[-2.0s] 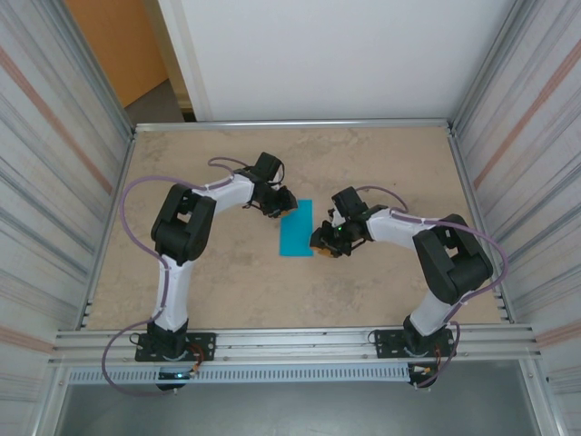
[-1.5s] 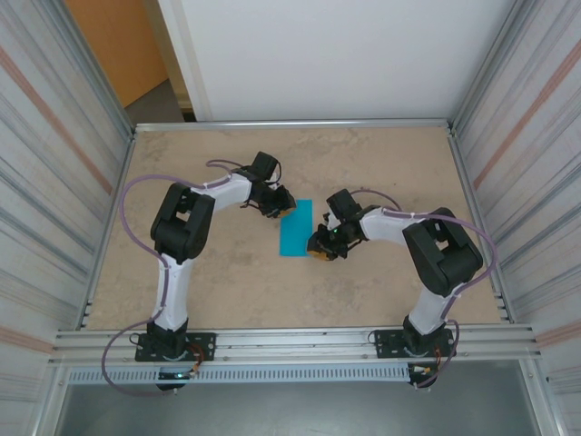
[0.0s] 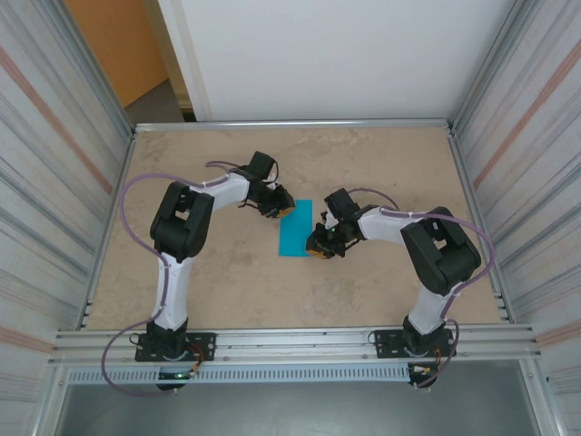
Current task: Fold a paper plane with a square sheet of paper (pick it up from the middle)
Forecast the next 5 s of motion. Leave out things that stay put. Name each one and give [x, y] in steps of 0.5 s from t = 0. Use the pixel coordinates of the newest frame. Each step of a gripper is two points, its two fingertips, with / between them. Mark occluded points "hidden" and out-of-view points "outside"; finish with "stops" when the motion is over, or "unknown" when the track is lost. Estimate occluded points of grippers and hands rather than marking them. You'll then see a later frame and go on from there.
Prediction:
blue folded paper: [296, 227] [296, 227] [300, 230] [309, 238] stops
robot's right gripper: [306, 251]/[311, 253] [306, 247]/[309, 249] [312, 251]/[312, 251] [315, 255]/[315, 255] [306, 243]/[306, 244] stops

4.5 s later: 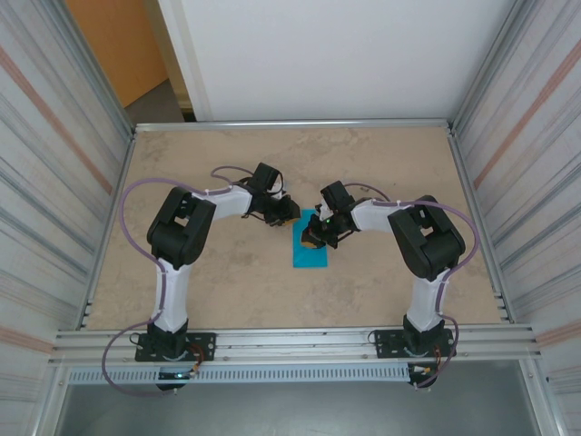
robot's left gripper: [296, 221]/[300, 219] [296, 221]/[300, 219] [296, 220]/[300, 218] [273, 206]/[279, 202] [271, 226]/[275, 224] [292, 239]/[293, 238] [298, 240]/[298, 239] [297, 240]/[297, 240] [297, 240]/[297, 240] [298, 237]/[299, 237] [308, 248]/[308, 247]

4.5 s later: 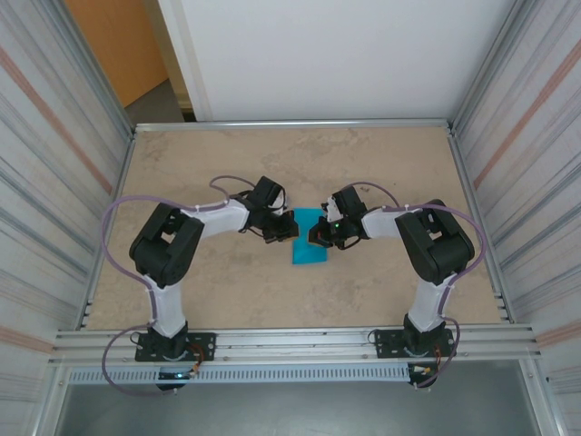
robot's left gripper: [298, 237]/[299, 237] [308, 248]/[309, 248] [307, 255]/[308, 255] [306, 256]/[306, 256] [303, 256]/[304, 256] [298, 261]/[298, 261] [288, 263]/[289, 263] [297, 256]/[297, 256] [294, 248]/[295, 248] [299, 250]/[301, 250] [295, 243]/[301, 242]

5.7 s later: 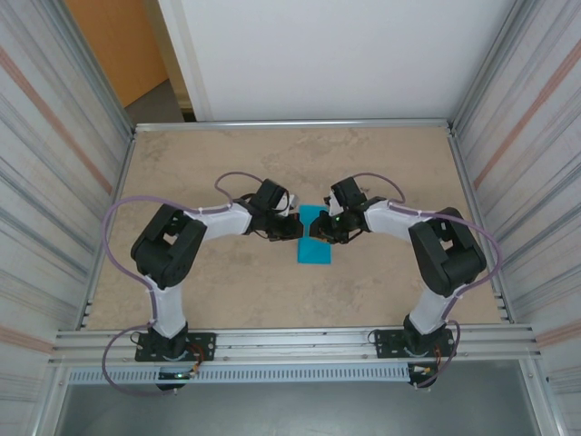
robot's right gripper: [310, 236]/[314, 237] [310, 256]/[316, 258] [312, 256]/[318, 258] [313, 256]/[318, 258] [313, 256]/[318, 258] [306, 247]/[310, 249] [301, 250]/[303, 250] [301, 253]/[302, 253] [301, 253]/[302, 253] [306, 244]/[308, 245] [307, 247]/[309, 248]

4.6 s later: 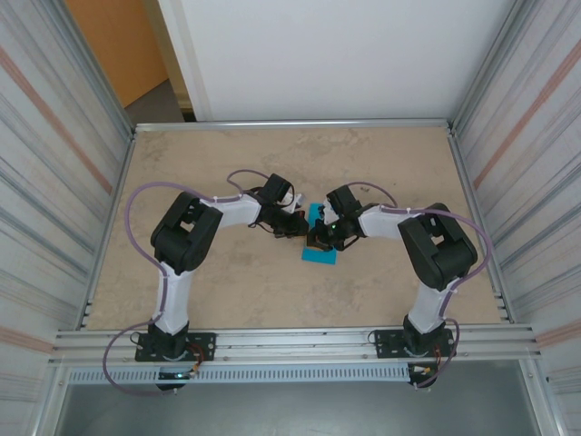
robot's left gripper: [308, 236]/[309, 236] [308, 236]/[309, 236] [298, 225]/[302, 224] [300, 256]/[300, 256] [303, 257]/[304, 257] [305, 255]/[305, 255] [304, 255]/[305, 255] [304, 255]/[305, 255] [307, 249]/[308, 249] [311, 246]/[312, 246] [311, 246]/[311, 246]
robot's right gripper: [306, 245]/[308, 246] [307, 247]/[309, 248] [307, 247]/[309, 248] [307, 248]/[308, 248] [307, 248]/[308, 248] [307, 248]/[308, 248] [314, 244]/[315, 244] [324, 240]/[325, 241] [325, 241]/[326, 241] [326, 240]/[326, 241] [338, 234]/[340, 235]

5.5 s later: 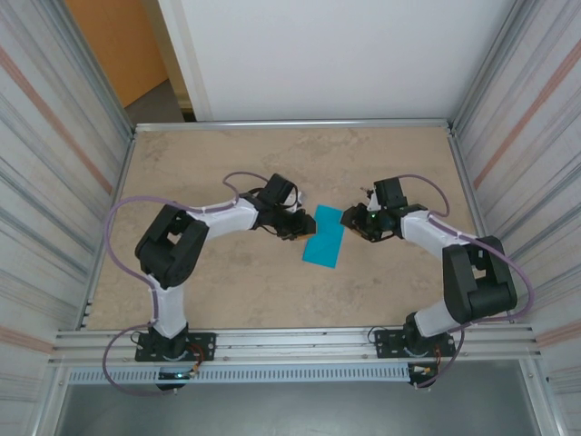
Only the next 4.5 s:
blue folded paper: [325, 236] [325, 236] [325, 236] [324, 236] [324, 235] [324, 234] [325, 233] [325, 233] [325, 227] [307, 186]
robot's left gripper: [311, 236]/[316, 234] [314, 227]/[319, 226] [312, 230]/[316, 229] [312, 232]/[314, 231] [312, 227]/[314, 226] [313, 235]/[314, 234] [309, 237]/[310, 237] [309, 237]/[310, 237] [290, 223]/[297, 220] [276, 207]/[289, 196]
robot's right gripper: [342, 222]/[350, 228] [323, 235]/[332, 242] [324, 241]/[331, 247] [324, 242]/[329, 247] [324, 242]/[330, 246] [324, 241]/[330, 246] [325, 237]/[331, 242] [321, 235]/[325, 239] [321, 232]/[321, 232] [305, 188]/[305, 189]

